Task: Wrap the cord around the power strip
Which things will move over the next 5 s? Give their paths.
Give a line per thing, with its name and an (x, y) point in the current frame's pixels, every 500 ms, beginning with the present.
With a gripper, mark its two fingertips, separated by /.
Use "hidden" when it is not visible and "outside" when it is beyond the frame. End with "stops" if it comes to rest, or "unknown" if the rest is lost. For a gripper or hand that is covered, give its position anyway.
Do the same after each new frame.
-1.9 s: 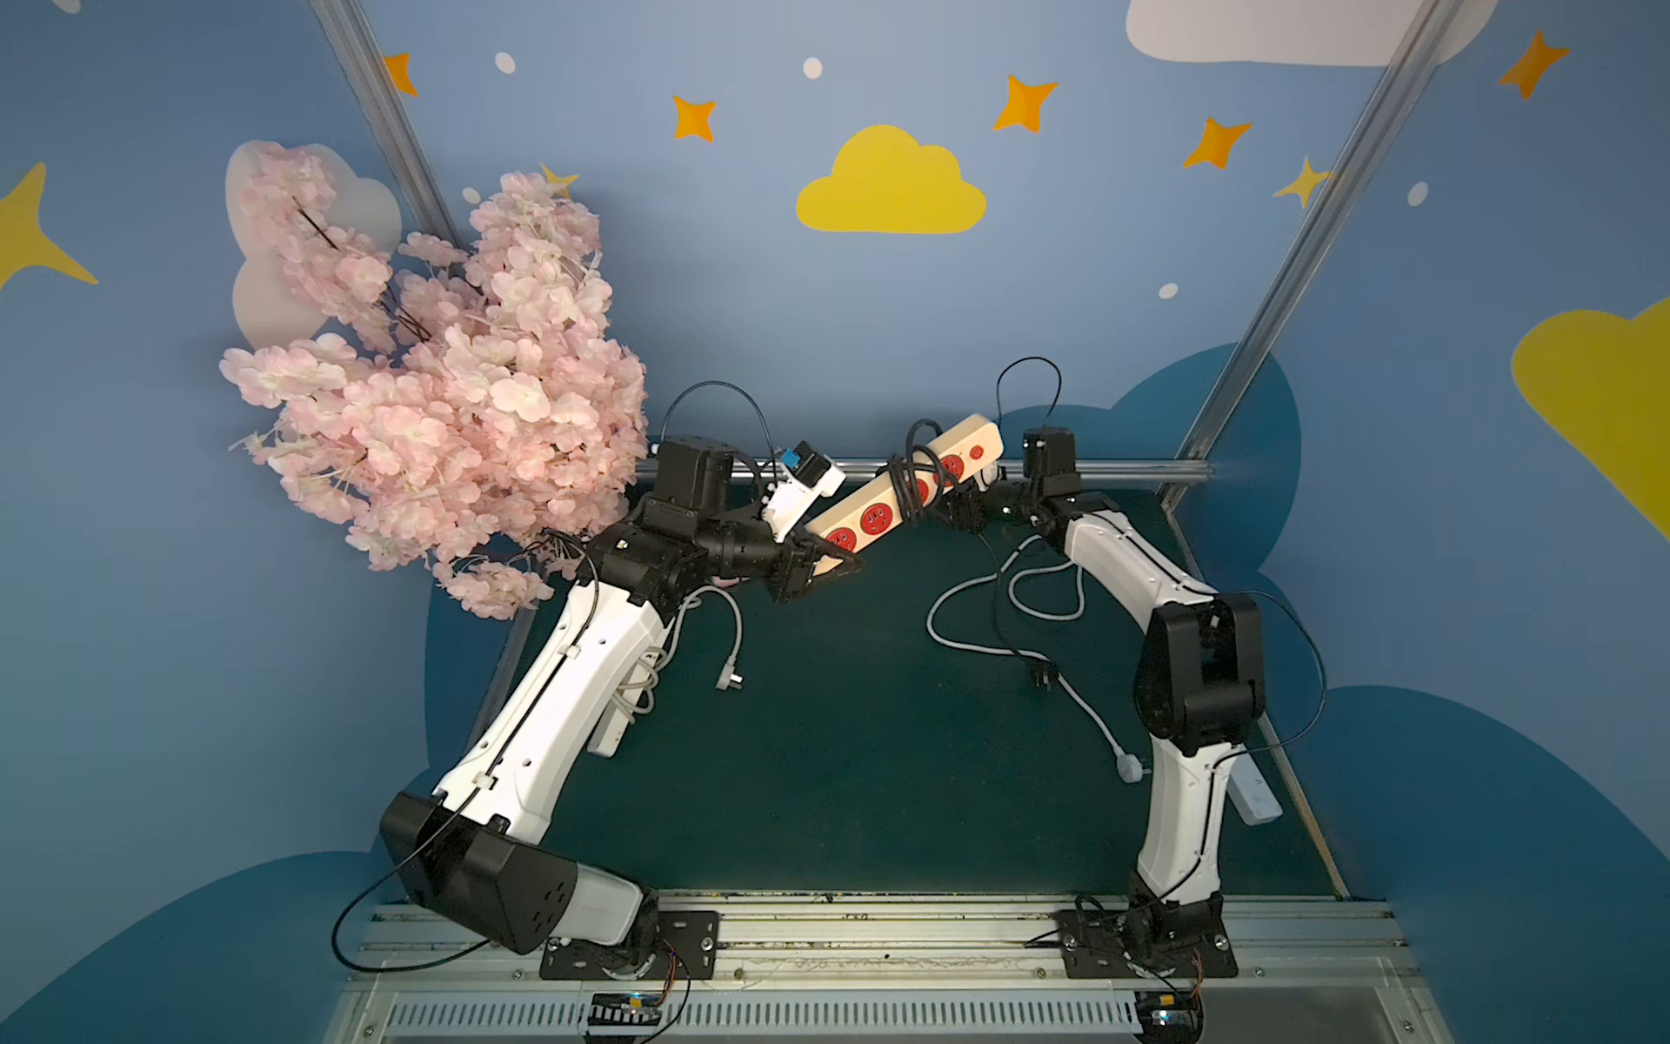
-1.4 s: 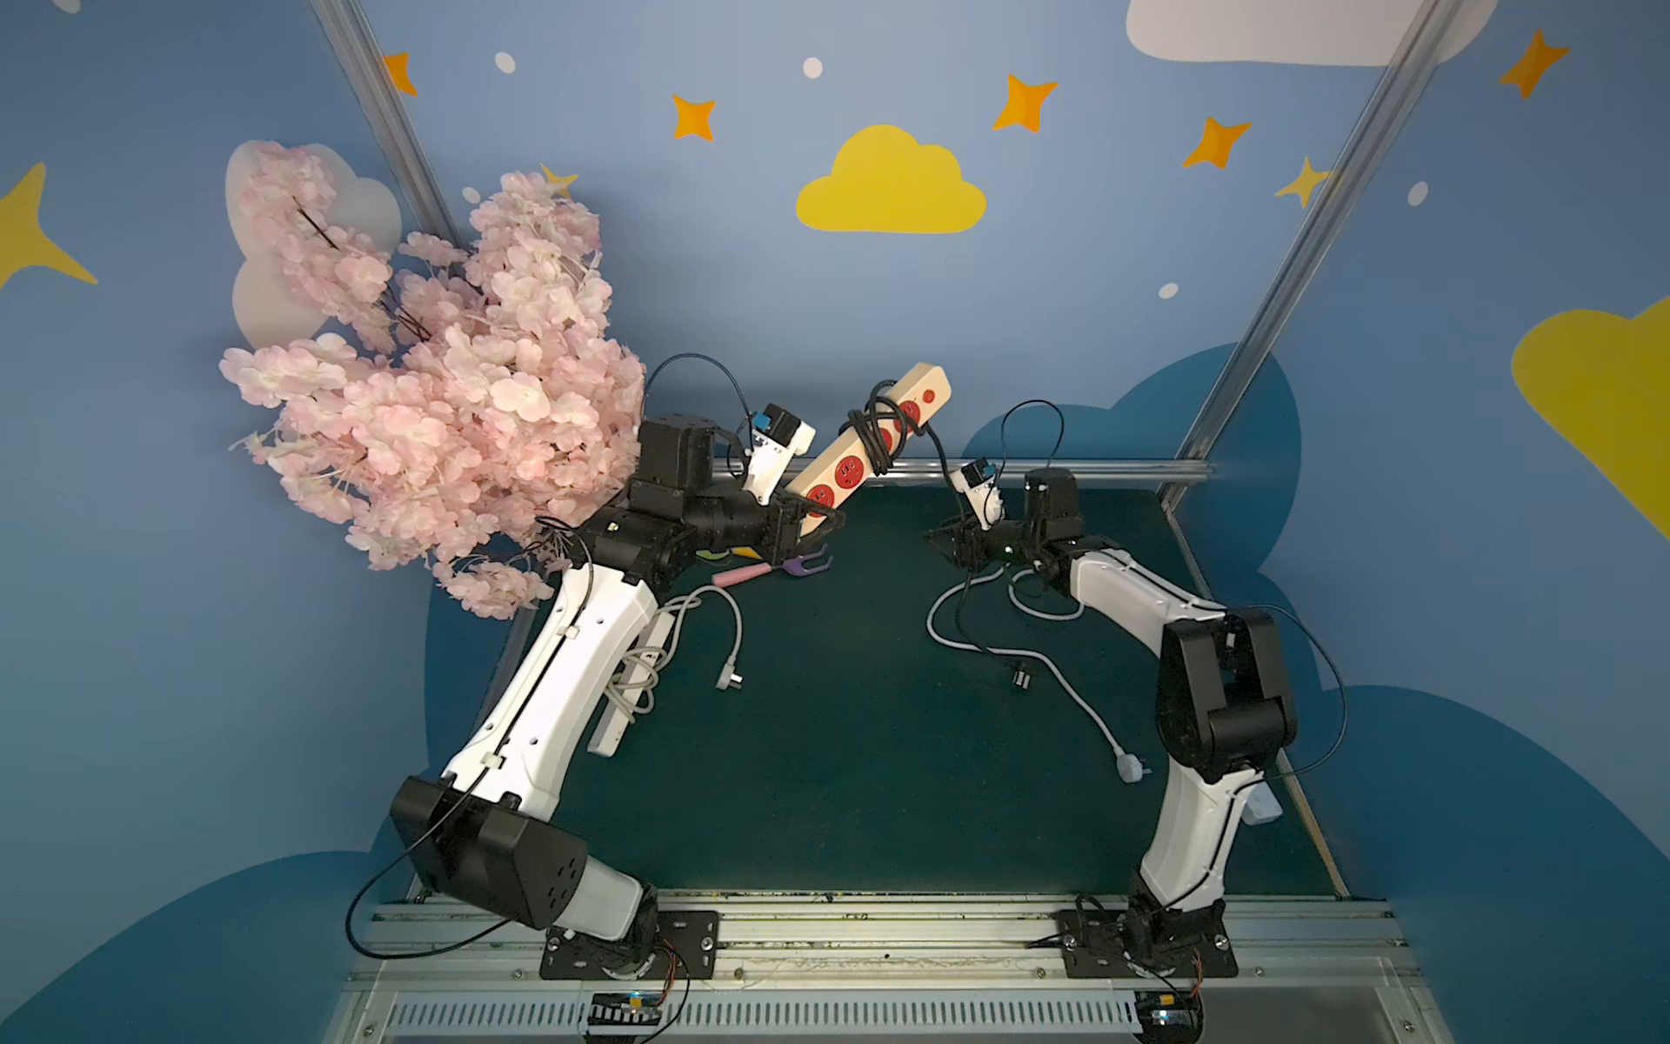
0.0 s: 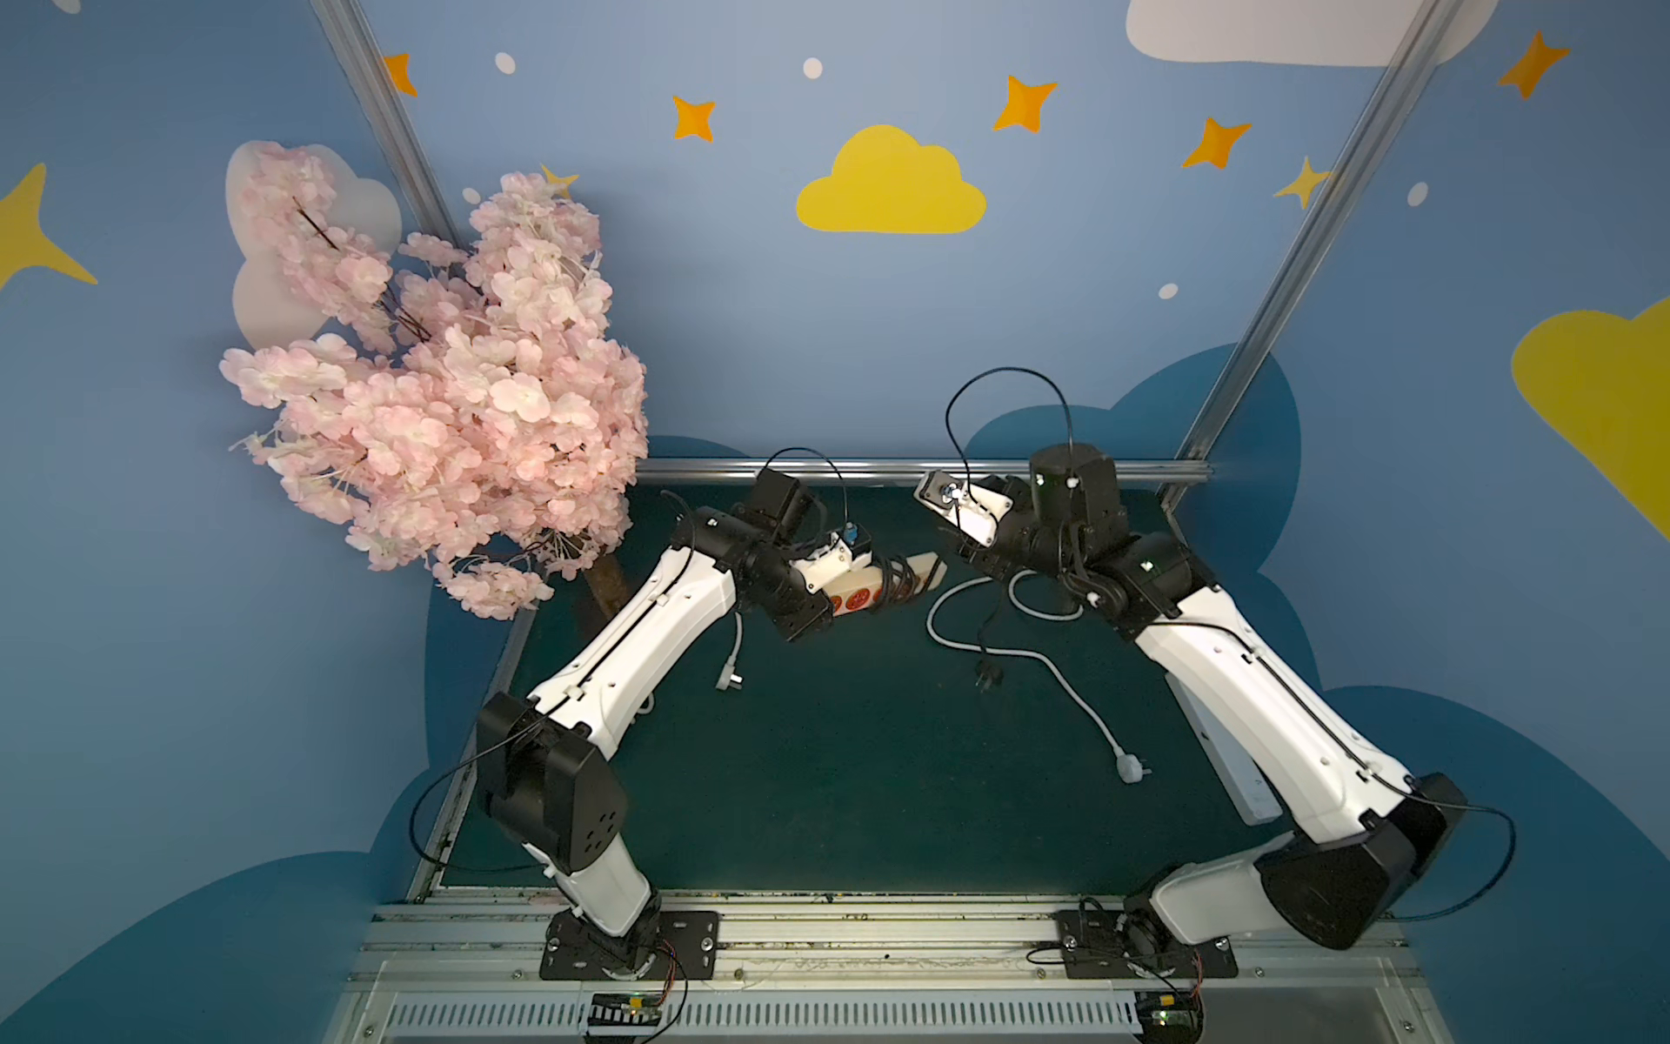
beige power strip with red sockets and black cord: (879, 585) (921, 606) (893, 523) (866, 454) (872, 434) (886, 421) (896, 409) (904, 409) (918, 414) (919, 413) (925, 505)
robot's left gripper: (816, 610)/(826, 625) (861, 641)/(867, 654) (852, 584)/(859, 591) (829, 505)/(838, 511) (822, 480)/(833, 483) (857, 493)/(867, 497) (857, 474)/(868, 479) (861, 474)/(872, 479) (880, 480)/(891, 487) (873, 469)/(885, 475) (813, 494)/(829, 502)
robot's right gripper: (944, 527)/(962, 493) (957, 494)/(971, 468) (964, 490)/(980, 474) (965, 519)/(986, 510) (920, 548)/(949, 531) (914, 508)/(950, 493) (897, 486)/(932, 475) (913, 556)/(950, 547) (899, 516)/(939, 505) (915, 500)/(916, 500) (913, 575)/(914, 574)

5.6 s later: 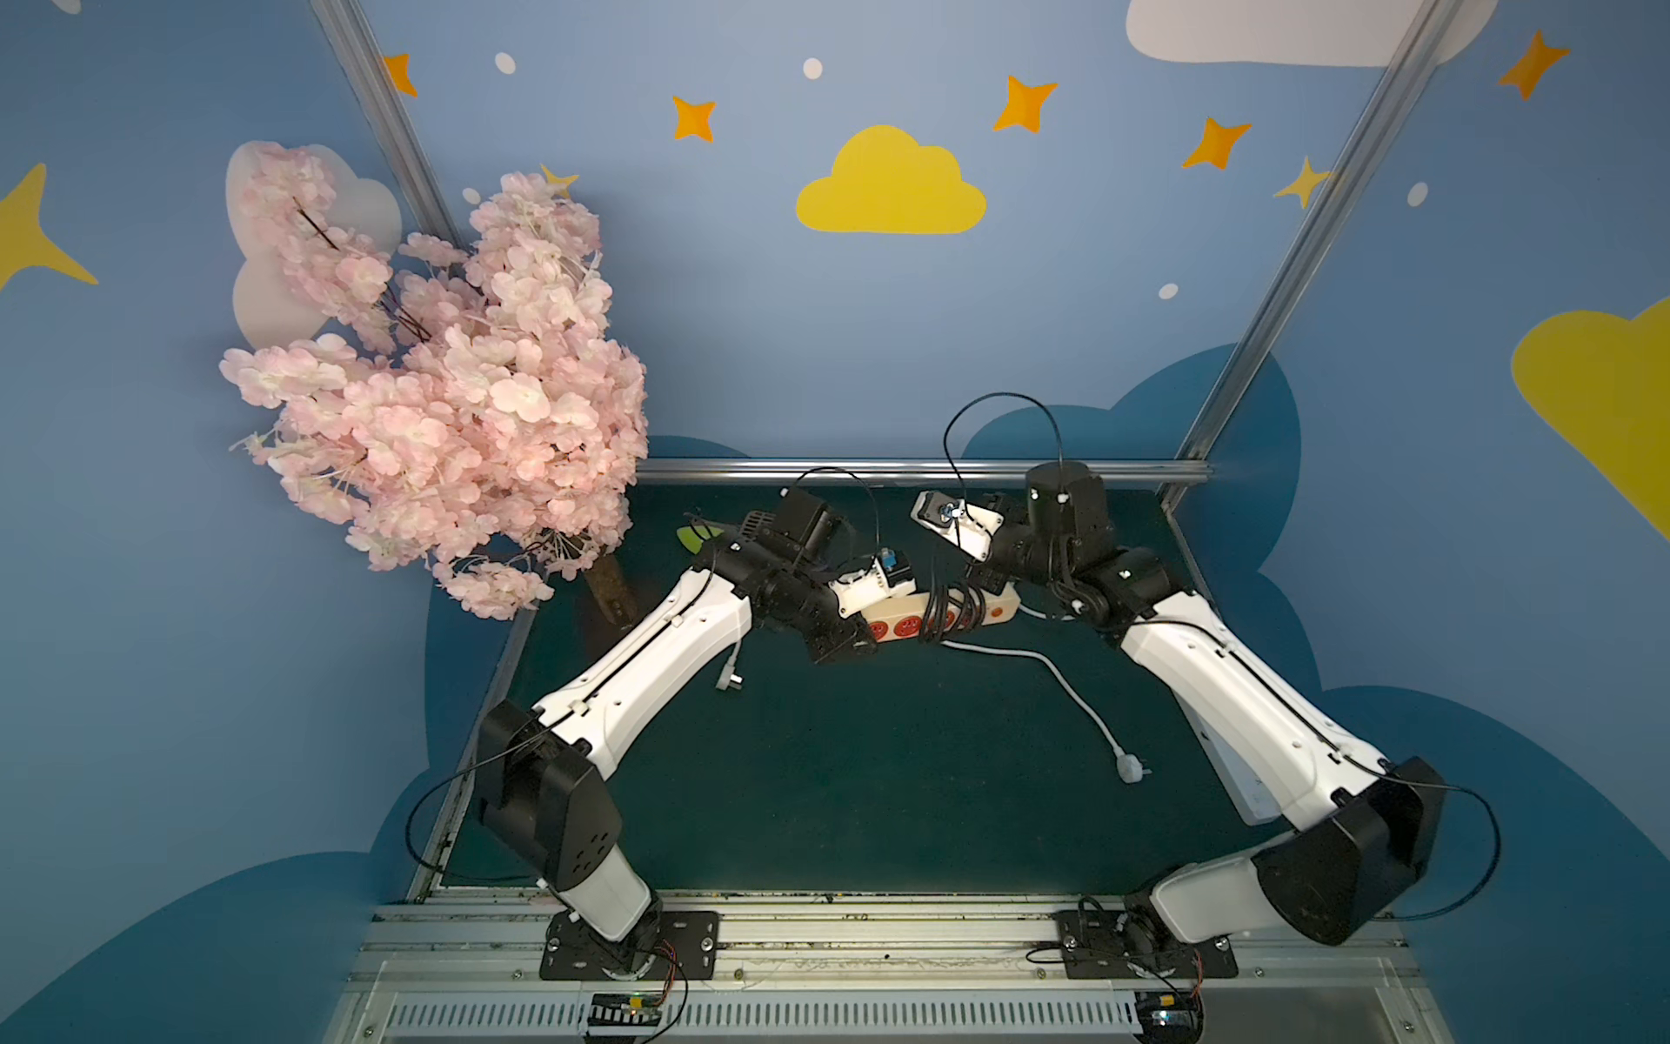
beige power strip with red sockets and black cord: (932, 616) (905, 598) (879, 581) (848, 576) (875, 591) (897, 625) (873, 643) (828, 642) (818, 655) stops
robot's left gripper: (864, 631)/(871, 648) (889, 645)/(892, 659) (875, 612)/(882, 621) (832, 627)/(844, 628) (848, 650)/(862, 651) (914, 648)/(927, 648) (864, 680)/(876, 677) (812, 698)/(824, 694) (807, 707)/(828, 699) (776, 700)/(802, 692) (808, 639)/(837, 641)
robot's right gripper: (943, 526)/(943, 525) (952, 529)/(953, 520) (922, 571)/(924, 565) (892, 593)/(892, 593) (904, 580)/(922, 595) (942, 553)/(963, 579) (908, 597)/(934, 622) (897, 605)/(926, 629) (847, 601)/(882, 620) (812, 615)/(852, 628) (1068, 605)/(1124, 624)

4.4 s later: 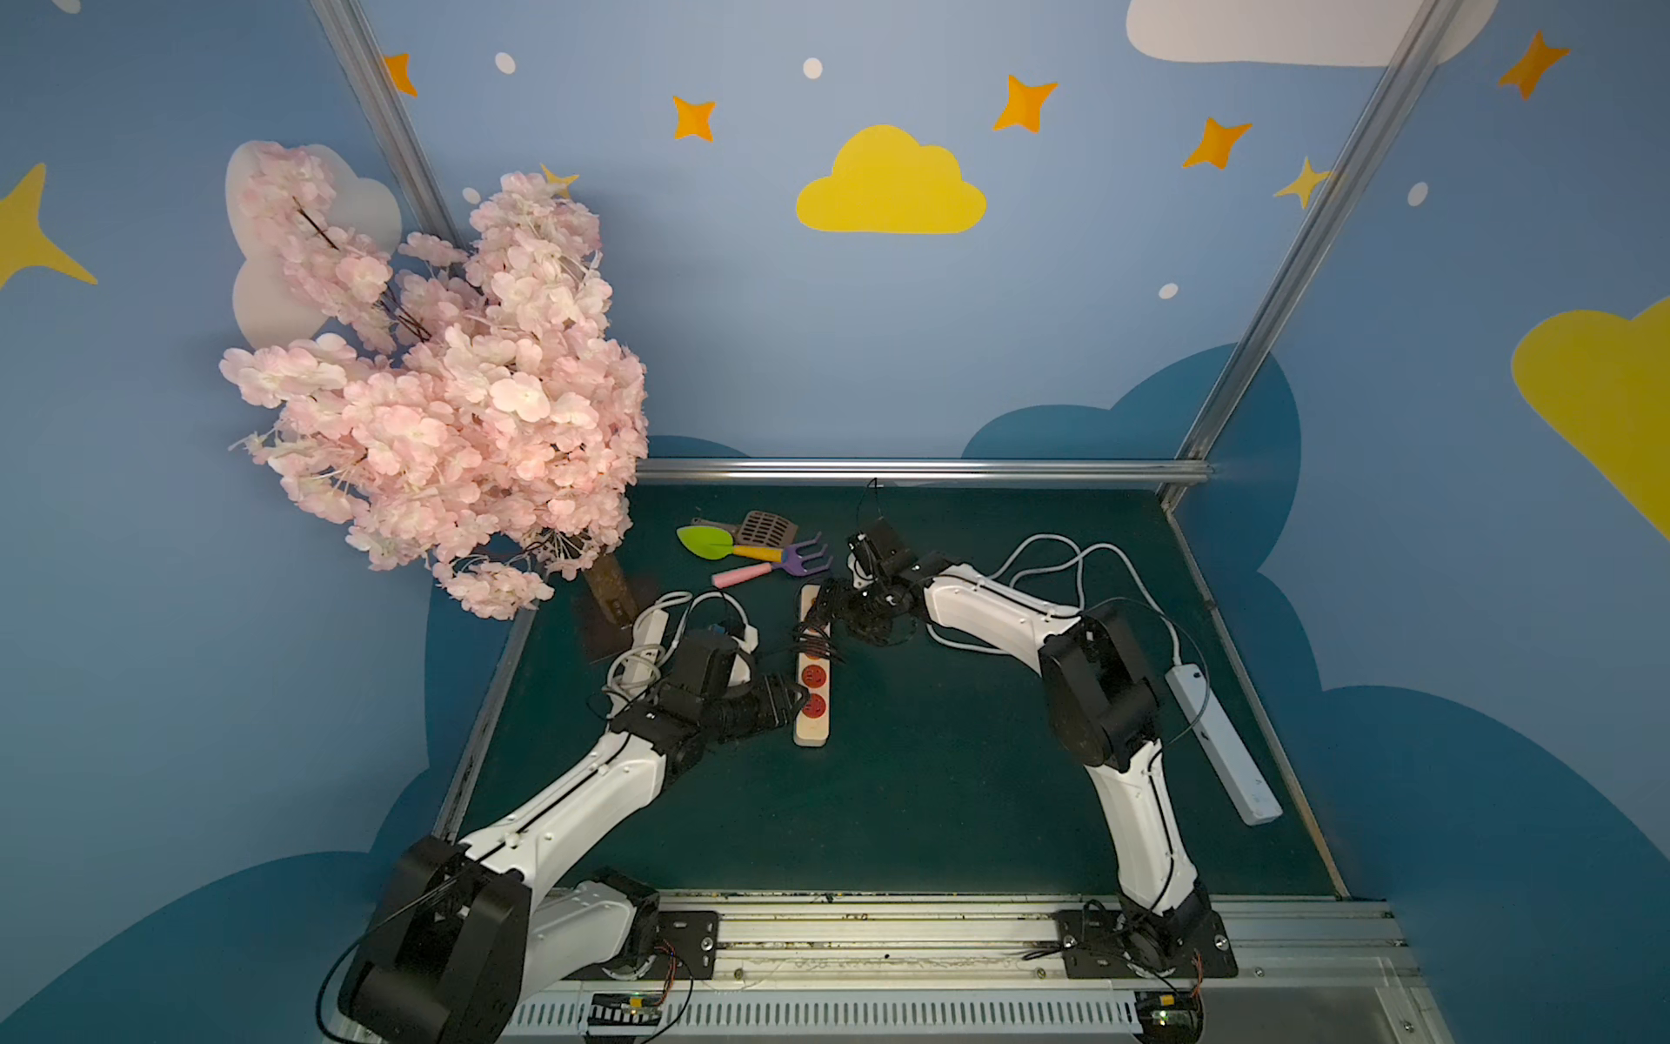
pale blue power strip with matching cord: (1221, 741) (1216, 741) (1216, 739) (1210, 739) (1143, 696) (1026, 620) (973, 585) (953, 566) (950, 511) (958, 445) (947, 438)
robot's left gripper: (779, 704)/(805, 695) (792, 646)/(822, 646) (841, 633)/(868, 637) (846, 626)/(871, 630) (858, 614)/(881, 618) (946, 643)/(977, 651) (928, 624)/(960, 632) (922, 630)/(940, 635) (912, 580)/(924, 583) (927, 529)/(937, 535) (929, 532)/(937, 536)
robot's right gripper: (809, 617)/(847, 632) (998, 578)/(1047, 594) (1168, 696)/(1229, 719) (1164, 686)/(1219, 712) (1121, 674)/(1147, 686) (1031, 559)/(1051, 574) (982, 537)/(998, 554) (960, 520)/(972, 539) (1009, 475)/(1033, 502) (1013, 509)/(1061, 503) (988, 432)/(1013, 425)

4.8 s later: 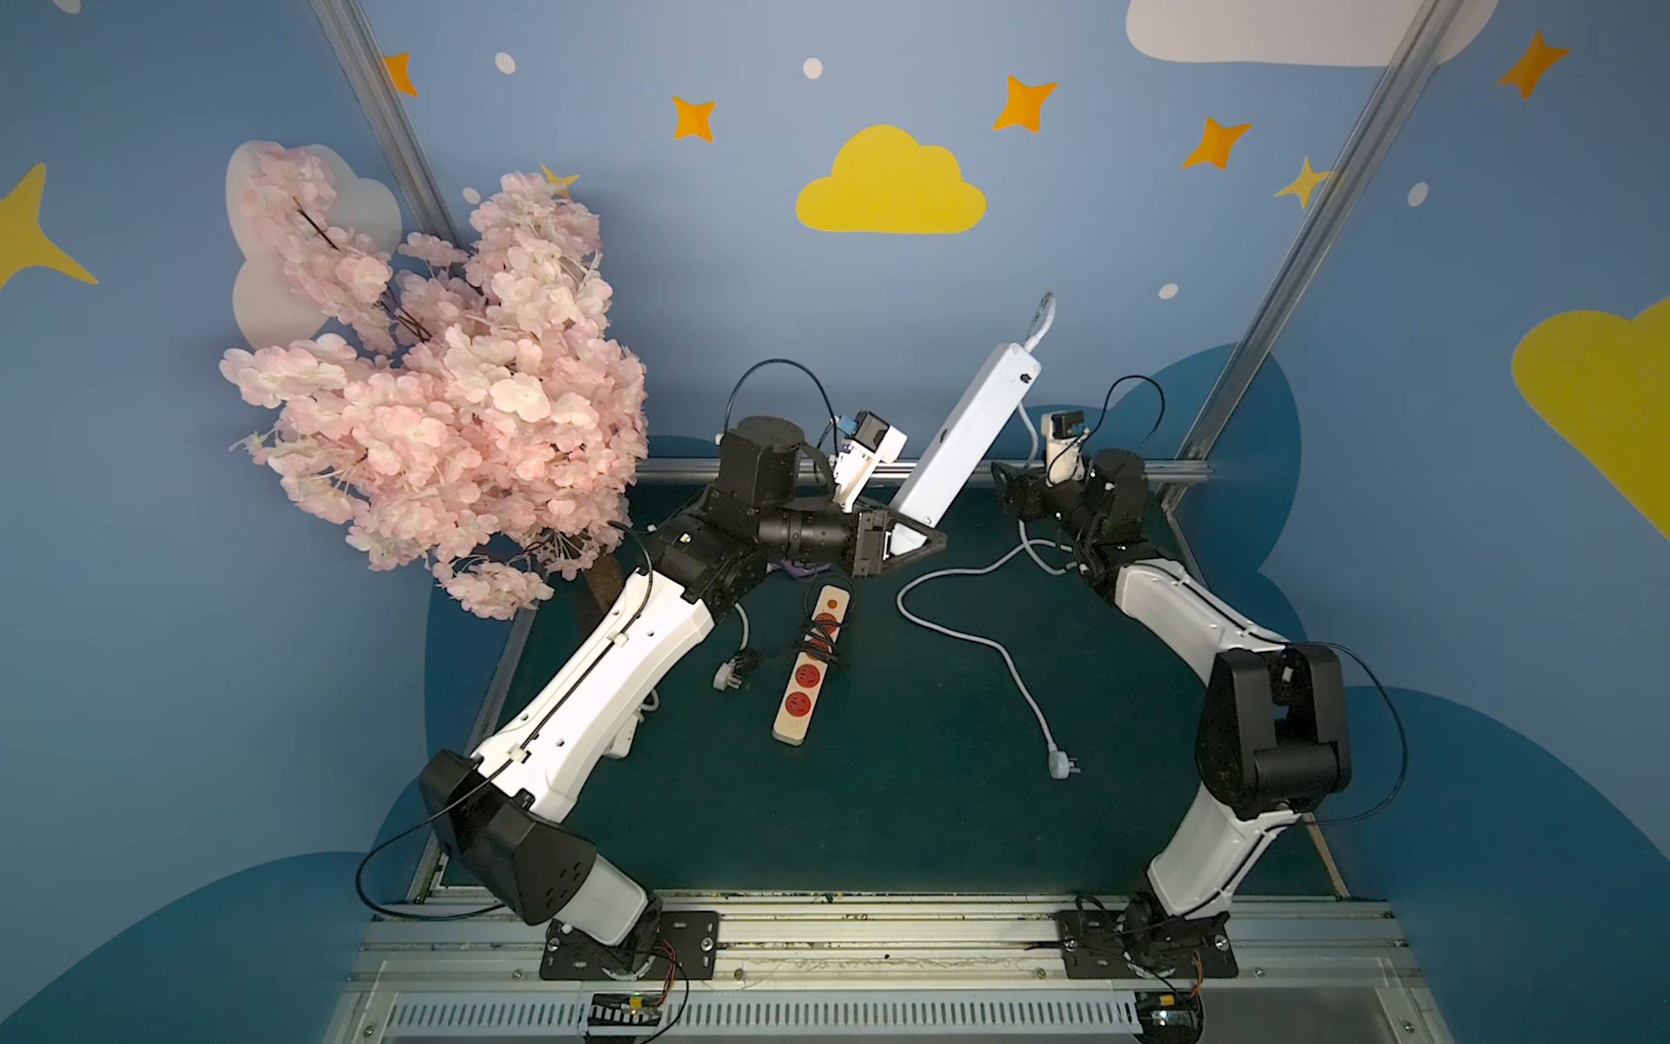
pale blue power strip with matching cord: (963, 444) (922, 431) (882, 418) (878, 529) (939, 580) (954, 543) (951, 487) (934, 457) (900, 451) (879, 482) (919, 566)
robot's left gripper: (930, 534)/(940, 539) (906, 493)/(913, 492) (851, 485)/(863, 487) (823, 543)/(835, 551) (896, 611)/(899, 620) (905, 561)/(906, 567) (905, 514)/(907, 519) (892, 495)/(896, 498) (863, 474)/(871, 475) (845, 478)/(859, 484) (888, 610)/(895, 616)
robot's right gripper: (993, 465)/(1039, 454) (942, 488)/(944, 487) (920, 574)/(921, 573) (941, 562)/(942, 560) (986, 481)/(987, 480) (960, 492)/(971, 483) (945, 519)/(967, 511) (954, 536)/(969, 532) (906, 594)/(920, 588) (930, 596)/(946, 582) (950, 513)/(961, 490)

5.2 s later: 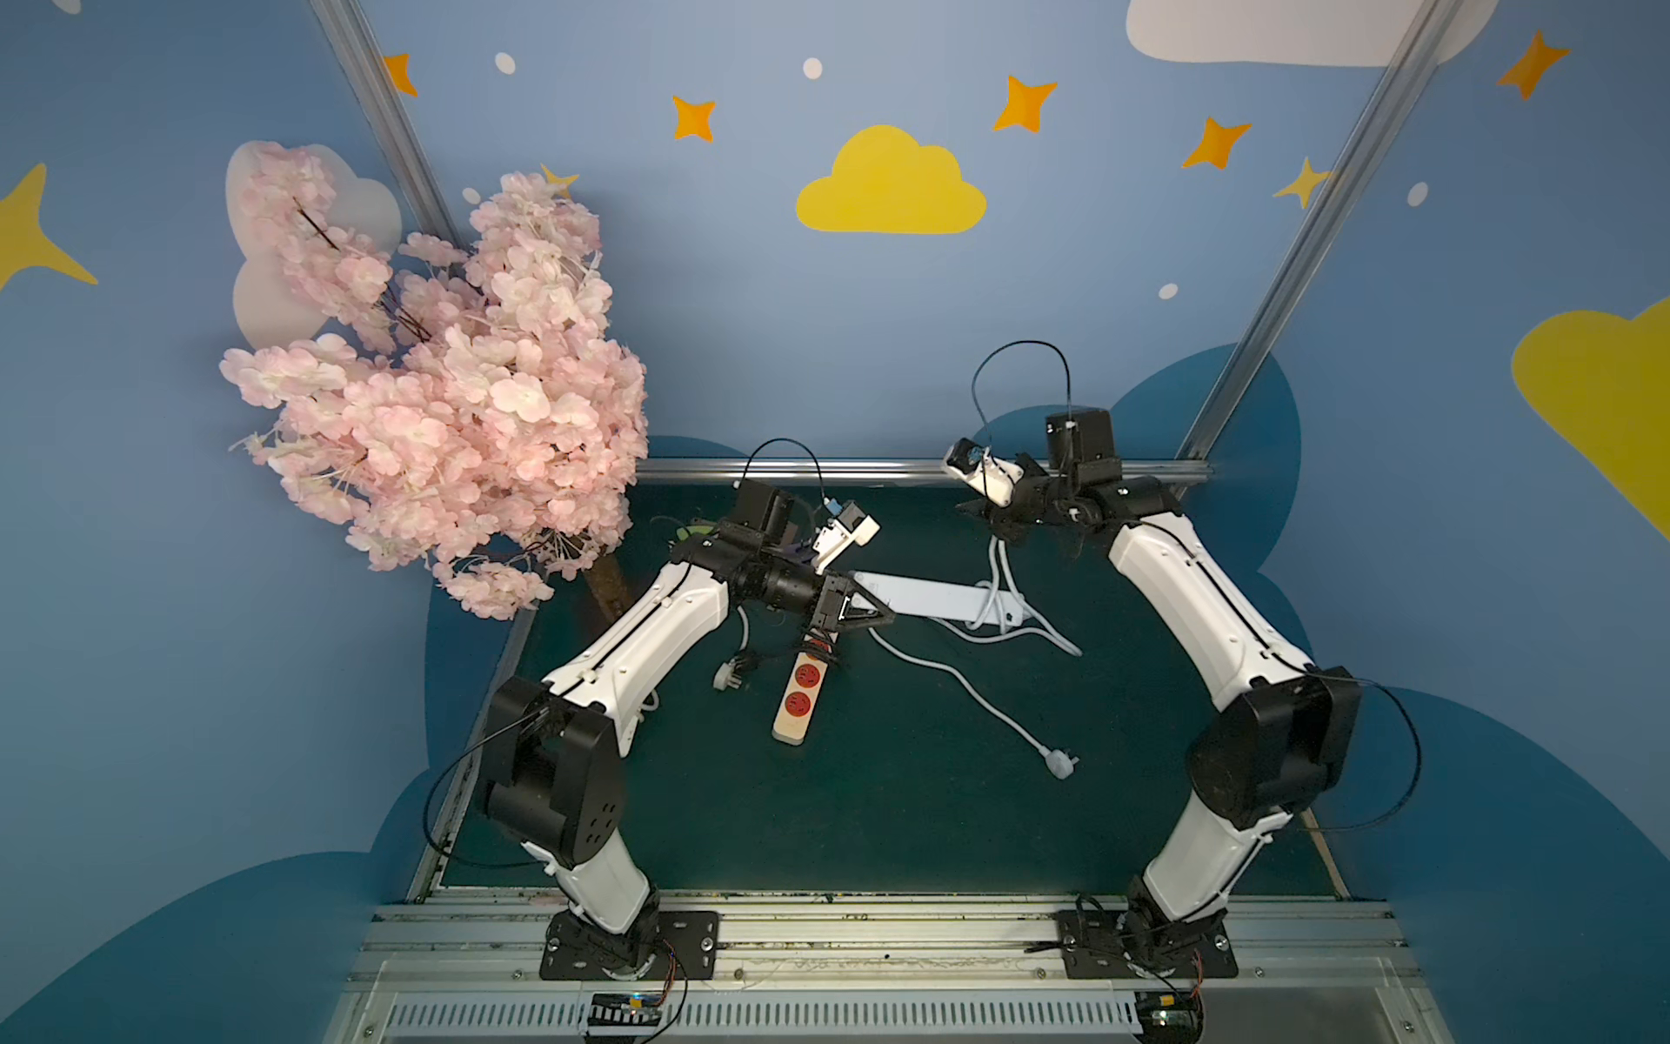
pale blue power strip with matching cord: (934, 600) (908, 543) (882, 485) (905, 522) (927, 555) (929, 565) (915, 568) (913, 526) (920, 485) (935, 495) (923, 485)
robot's left gripper: (887, 616)/(892, 620) (840, 567)/(847, 567) (844, 518)/(852, 520) (884, 547)/(893, 552) (885, 582)/(907, 601) (877, 575)/(908, 600) (896, 601)/(907, 607) (878, 562)/(889, 566) (896, 536)/(905, 541) stops
robot's right gripper: (962, 507)/(972, 486) (981, 510)/(1006, 484) (981, 510)/(1017, 518) (955, 485)/(973, 525) (958, 496)/(969, 519) (948, 502)/(961, 522) (931, 497)/(945, 516) (1001, 484)/(1032, 500) (994, 557)/(1037, 538) (938, 505)/(981, 492) (967, 479)/(969, 478)

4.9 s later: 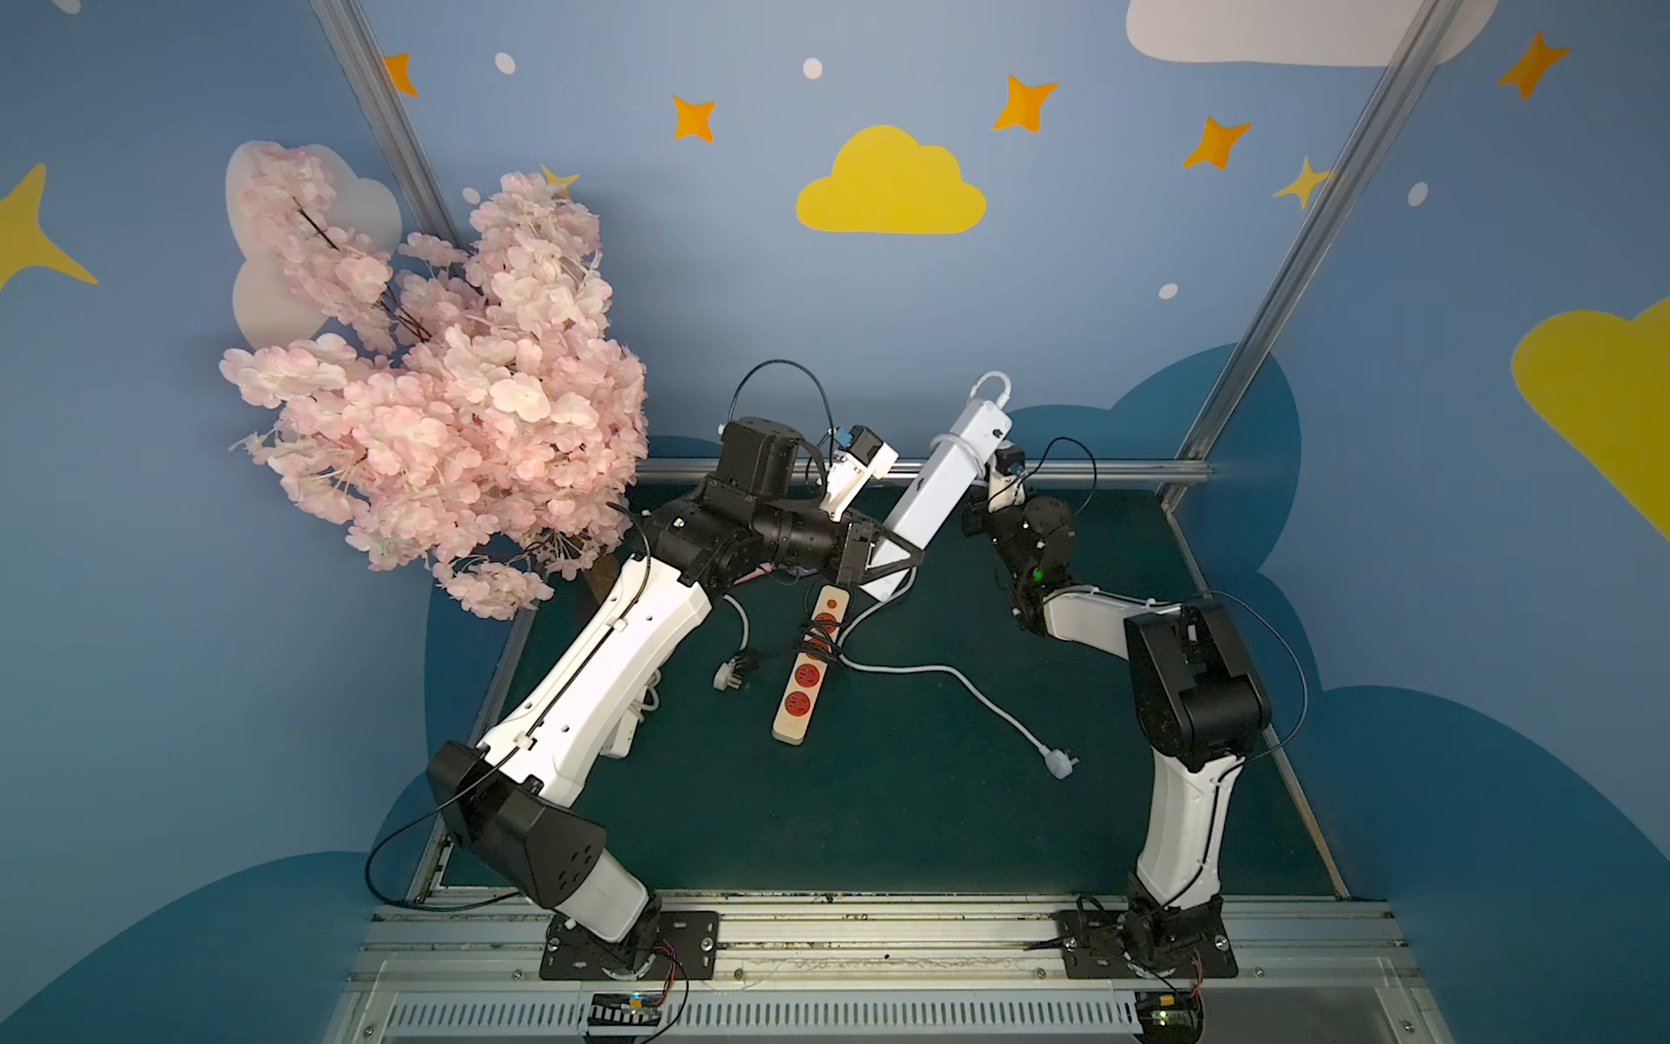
pale blue power strip with matching cord: (937, 499) (869, 431) (898, 550) (949, 603) (973, 570) (960, 509) (804, 420) (879, 538) (933, 577) (958, 572) (941, 502)
robot's left gripper: (907, 548)/(916, 554) (834, 462)/(847, 466) (855, 599)/(865, 611) (901, 638)/(907, 651) (931, 609)/(935, 623) (917, 554)/(925, 567) (780, 469)/(795, 473) (827, 567)/(837, 579) (908, 636)/(914, 650) (922, 611)/(930, 623) (918, 547)/(925, 558)
robot's right gripper: (962, 468)/(979, 464) (951, 543)/(953, 542) (1001, 469)/(1003, 468) (974, 473)/(978, 467) (950, 487)/(974, 475) (932, 504)/(933, 504) (922, 581)/(923, 580) (983, 490)/(984, 489) (983, 450)/(984, 449) (948, 479)/(958, 472) (947, 493)/(950, 492)

